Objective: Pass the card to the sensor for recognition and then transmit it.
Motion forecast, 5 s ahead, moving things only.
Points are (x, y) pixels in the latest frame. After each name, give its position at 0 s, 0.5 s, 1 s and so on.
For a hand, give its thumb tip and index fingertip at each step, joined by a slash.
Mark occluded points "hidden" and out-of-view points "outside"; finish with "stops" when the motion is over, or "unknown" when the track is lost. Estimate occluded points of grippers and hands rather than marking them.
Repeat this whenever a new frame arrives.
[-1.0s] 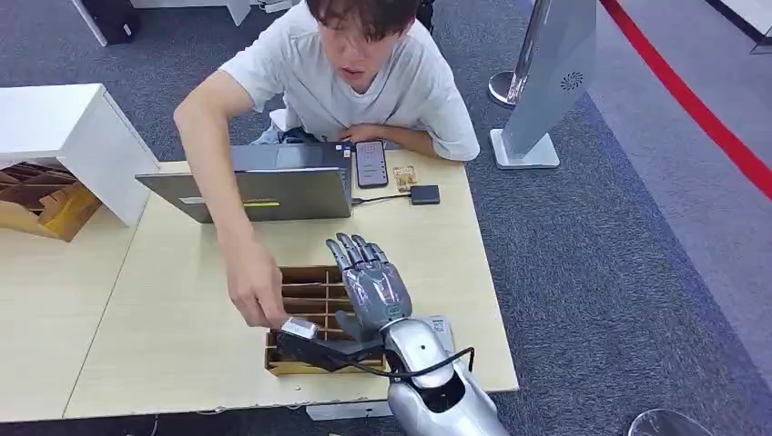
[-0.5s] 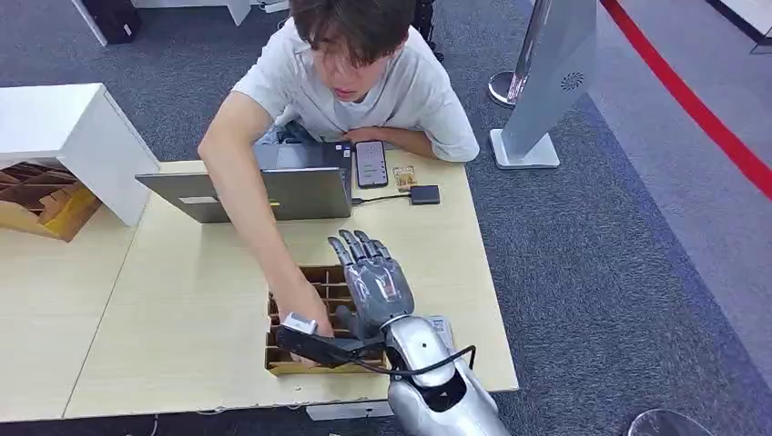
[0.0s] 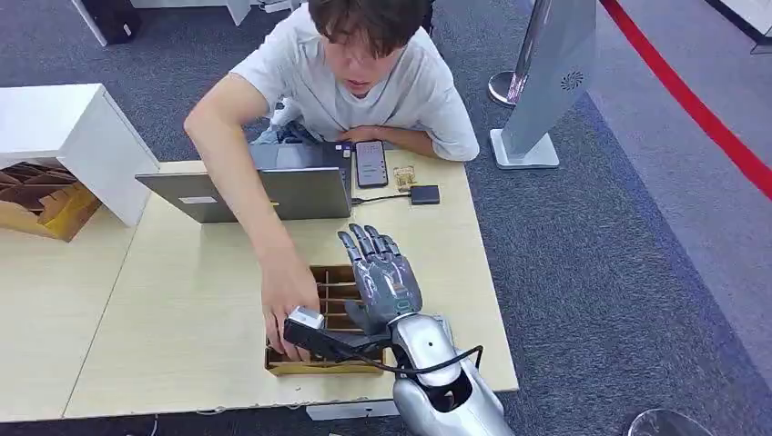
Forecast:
tan printed card: (351, 287) (351, 287) (351, 287) (351, 287) (351, 287) (351, 287) (351, 287) (352, 289) (356, 292) (362, 282) (370, 258)
robot hand: (347, 305)/(339, 232) (351, 305)/(345, 234) (354, 307)/(348, 238) (357, 309)/(351, 243) (358, 313)/(351, 249) (356, 318)/(347, 254) (353, 316)/(343, 260) (352, 301)/(347, 276) (352, 297)/(347, 282) (356, 285)/(352, 274) (366, 261)/(363, 251)
human hand on the left: (312, 343)/(303, 359) (265, 82)/(261, 99) (266, 102)/(259, 115) (267, 123)/(258, 132) (268, 135)/(257, 142) (268, 135)/(257, 142) (268, 135)/(257, 142) (268, 135)/(257, 142) (268, 134)/(257, 142) (276, 127)/(266, 135) (296, 111)/(287, 121)

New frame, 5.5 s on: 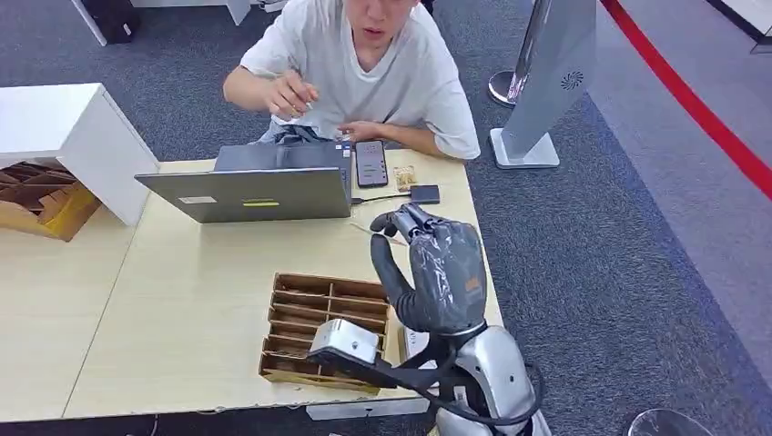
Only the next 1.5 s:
tan printed card: (379, 234) (389, 212) (386, 188) (341, 114)
robot hand: (376, 237)/(374, 228) (386, 214)/(384, 203) (390, 215)/(396, 186) (364, 240)/(397, 139)
human hand on the left: (316, 94)/(309, 107) (375, 172)/(363, 214) (381, 178)/(378, 200) (330, 102)/(340, 122)

